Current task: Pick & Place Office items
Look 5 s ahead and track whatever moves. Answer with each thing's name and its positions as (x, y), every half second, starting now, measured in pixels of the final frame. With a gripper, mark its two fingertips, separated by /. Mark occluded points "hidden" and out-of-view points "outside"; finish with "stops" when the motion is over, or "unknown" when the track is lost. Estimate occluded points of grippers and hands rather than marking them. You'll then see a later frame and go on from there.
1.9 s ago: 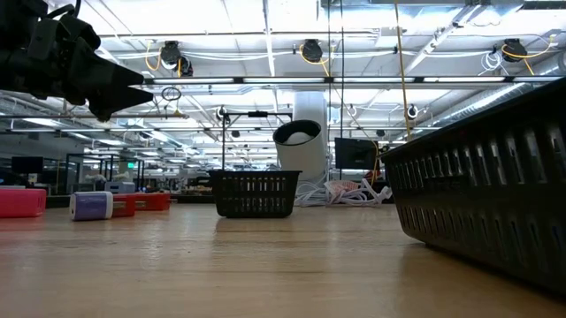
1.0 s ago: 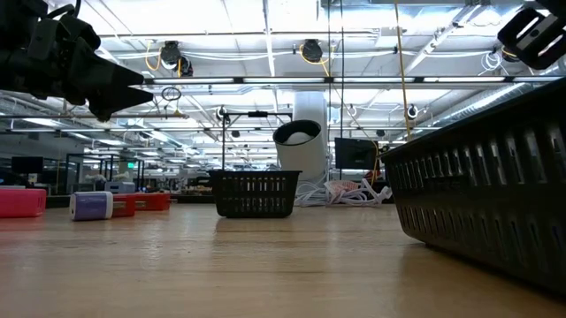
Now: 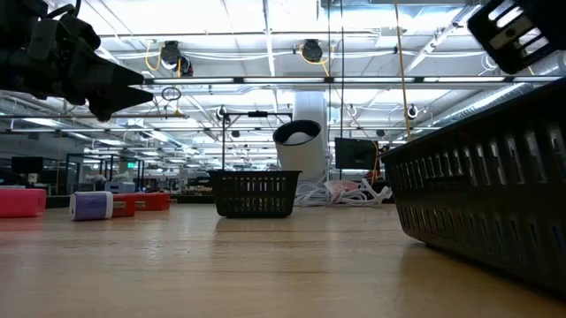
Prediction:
robot's right gripper: outside/(522, 23) (546, 112)/(490, 138) (551, 162)/(492, 176) (554, 162)/(491, 176) outside/(539, 180) outside outside outside outside outside/(564, 9) outside

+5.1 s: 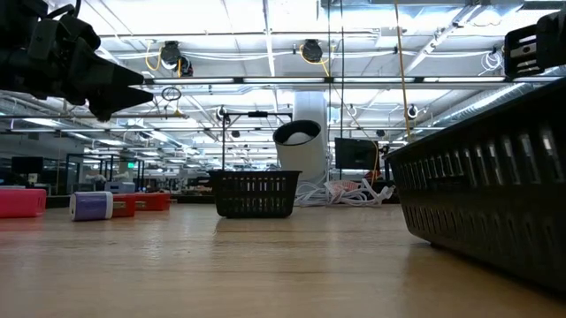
pink charger: (20, 203) (20, 203) (20, 203) (20, 203) (20, 203) (20, 203) (20, 203) (20, 203) (35, 203) (59, 204) (83, 204)
red charger: (112, 205) (112, 205) (112, 205) (112, 205) (112, 205) (112, 205) (112, 205) (112, 205) (116, 205) (123, 205) (130, 205)
robot's left gripper: (153, 96)/(144, 80) (155, 87)/(150, 77) (155, 64)/(149, 38) (155, 62)/(143, 27) (86, 116)/(83, 93) (22, 173)/(13, 177) (18, 194)/(9, 203) (6, 207)/outside (17, 210)/outside (85, 204)/(83, 206) (93, 200)/(93, 202)

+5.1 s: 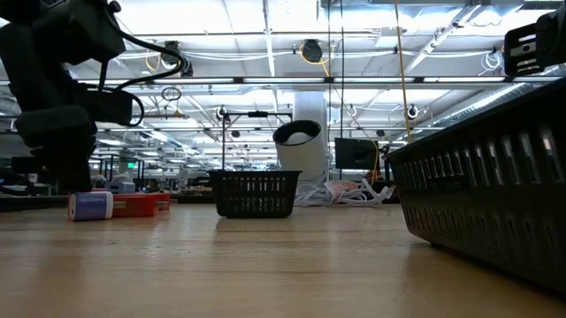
pink charger: (88, 204) (168, 122) (239, 85) (260, 125) (259, 154) (258, 183) (257, 201) stops
red charger: (132, 205) (161, 205) stops
robot's left gripper: (94, 199)/(94, 201) (175, 117)/(176, 113) (249, 64)/(252, 56) (265, 137)/(272, 133) (260, 176)/(268, 174) (259, 181)/(267, 179) (261, 181)/(277, 177) (227, 120)/(239, 110) (134, 137)/(153, 135) (109, 156)/(138, 159) (92, 183)/(123, 186)

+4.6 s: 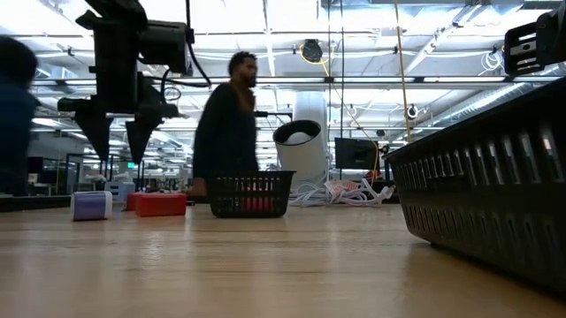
grey-blue multi-port USB charger: (119, 193) (119, 194) (120, 194) (122, 195) (126, 195) (128, 196) (131, 196) stops
red charger: (149, 201) (149, 201) (153, 201) (156, 201) hidden hidden (167, 202) stops
robot's left gripper: (104, 159)/(135, 163) (92, 188)/(123, 191) (103, 192)/(128, 193) (101, 192)/(127, 192) (115, 186)/(136, 185) (114, 189)/(132, 188) (120, 198)/(137, 197) (126, 196)/(150, 195) (123, 196)/(145, 195) (120, 196)/(136, 196) (120, 196)/(136, 196)

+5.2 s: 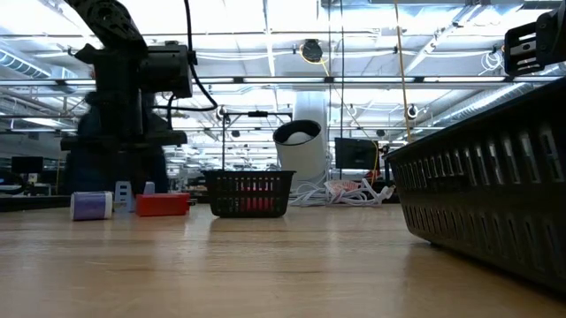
grey-blue multi-port USB charger: (134, 196) (134, 196) (134, 196) (149, 184) (184, 153) (219, 122) (238, 124) (237, 158) (242, 162) stops
red charger: (170, 202) (170, 202) (170, 202) (173, 202) (181, 202) (190, 202) (195, 201) stops
robot's left gripper: (121, 196)/(136, 196) (120, 196)/(136, 196) (120, 196)/(137, 196) (124, 195)/(136, 196) (135, 187)/(146, 188) (196, 136)/(204, 133) (234, 117)/(240, 110) (226, 169)/(238, 165) (237, 165)/(245, 159) (239, 163)/(243, 159) (235, 169)/(238, 166)

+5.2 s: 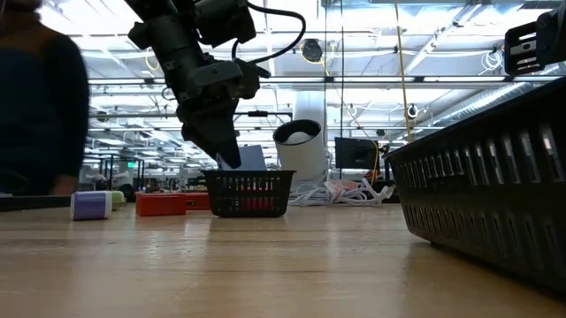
grey-blue multi-port USB charger: (242, 163) (243, 202) stops
robot's left gripper: (234, 169)/(238, 166) (237, 168)/(242, 164) (220, 137)/(225, 134) (141, 151)/(155, 156) (123, 173)/(141, 177) (99, 187)/(125, 185) (86, 201)/(116, 200) stops

